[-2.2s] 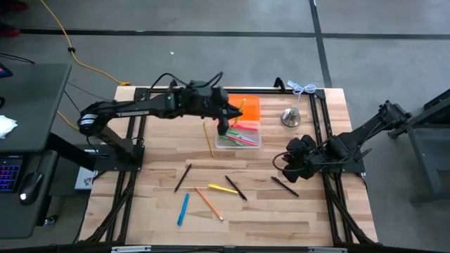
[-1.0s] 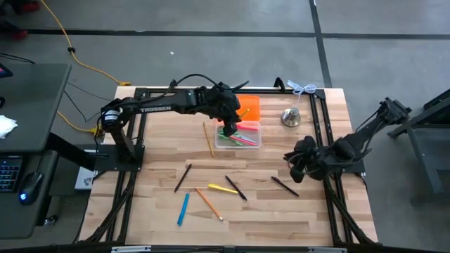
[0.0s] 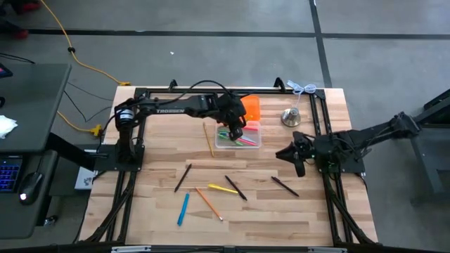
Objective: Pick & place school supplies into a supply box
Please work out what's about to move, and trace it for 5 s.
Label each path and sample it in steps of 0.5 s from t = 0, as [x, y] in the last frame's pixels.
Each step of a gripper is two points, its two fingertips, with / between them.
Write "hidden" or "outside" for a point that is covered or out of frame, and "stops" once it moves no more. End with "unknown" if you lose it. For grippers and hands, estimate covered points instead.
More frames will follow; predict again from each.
yellow pen: [238, 124] [235, 129] [233, 131] hidden hidden [234, 143] stops
robot's left gripper: [243, 124]/[243, 126] [241, 129]/[242, 131] [238, 130]/[238, 132] [239, 136]/[239, 138] [238, 136]/[238, 138] [237, 136]/[237, 139] [237, 135]/[237, 140] [228, 126]/[229, 131] [215, 118]/[218, 122] [203, 113]/[208, 117] [197, 125]/[201, 127]

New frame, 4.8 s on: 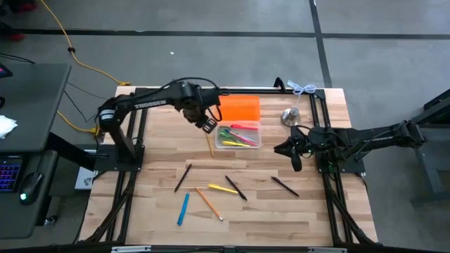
tan wooden pencil: [208, 139] [208, 139] [208, 139] [208, 139] [208, 139] [206, 139] [204, 140] [201, 140] [197, 140] [195, 138] [195, 135]
robot's left gripper: [196, 120]/[201, 123] [202, 128]/[207, 129] [204, 125]/[209, 125] [204, 128]/[209, 128] [203, 127]/[208, 127] [203, 131]/[208, 131] [202, 132]/[207, 132] [202, 132]/[203, 132] [200, 130]/[201, 131] stops
robot's right gripper: [273, 151]/[273, 150] [277, 150]/[277, 148] [286, 146]/[286, 145] [281, 150]/[281, 149] stops

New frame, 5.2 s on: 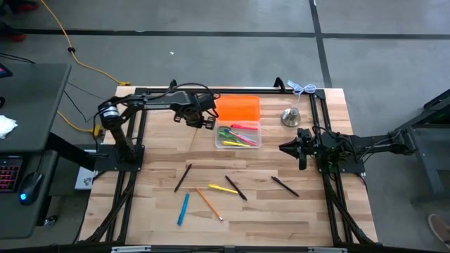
tan wooden pencil: [195, 134] [200, 124] [205, 115] [213, 112] [217, 113] [220, 115] [221, 118] [222, 121] [227, 128] [233, 135] [236, 129]
robot's left gripper: [197, 125]/[198, 126] [197, 117]/[198, 117] [205, 103]/[205, 103] [215, 101]/[216, 101] [220, 101]/[220, 102] [223, 104]/[223, 105] [224, 106]/[223, 107] [227, 109]/[226, 109] [231, 121]/[231, 122] [237, 131]/[237, 131] [241, 123]/[241, 123]

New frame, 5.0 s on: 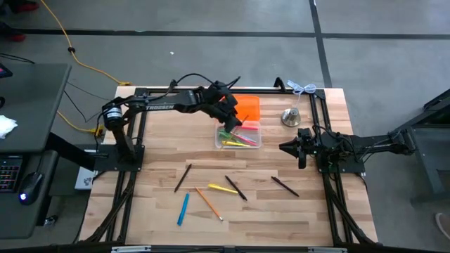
robot's left gripper: [241, 123]/[241, 123] [244, 115]/[245, 116] [244, 119]/[244, 120] [244, 126]/[244, 128] [243, 130]/[243, 131] [245, 132]/[245, 133] [247, 133]/[246, 134] [247, 133]/[246, 134] [244, 135]/[244, 136] [246, 135]/[245, 136] [246, 131]/[244, 136]

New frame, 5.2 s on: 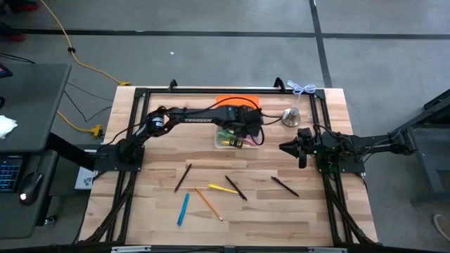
robot's left gripper: [247, 125]/[245, 131] [240, 117]/[241, 123] [221, 119]/[223, 125] [219, 120]/[222, 126] [218, 131]/[221, 137] [217, 144]/[220, 150] [215, 150]/[220, 154] [202, 162]/[207, 166] [188, 160]/[192, 165] [181, 163]/[186, 166] [182, 169]/[186, 172]

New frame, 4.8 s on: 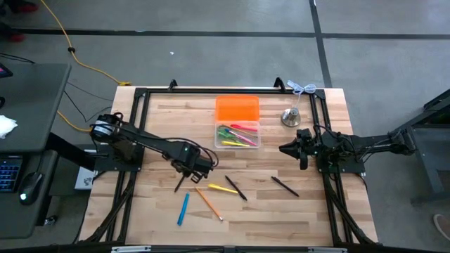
black pen: [183, 178] [183, 178] [183, 178] [182, 178] [183, 179] [182, 174] [183, 171] [192, 162] [208, 149] [223, 138] [237, 128]
robot's left gripper: [182, 166]/[187, 169] [185, 170]/[189, 174] [185, 173]/[189, 176] [184, 174]/[188, 177] [187, 173]/[187, 173] [187, 171]/[187, 171] [188, 168]/[188, 168] [197, 157]/[197, 157] [212, 144]/[212, 144] [229, 131]/[229, 131] [241, 120]/[241, 120]
robot's right gripper: [279, 150]/[279, 148] [279, 150]/[279, 148] [279, 150]/[279, 148] [279, 149]/[279, 148] [279, 149]/[279, 148] [279, 149]/[279, 148] [279, 149]/[279, 148] [279, 149]/[279, 148] [278, 147]/[278, 146] [279, 140]/[279, 139] [283, 138]/[283, 137]

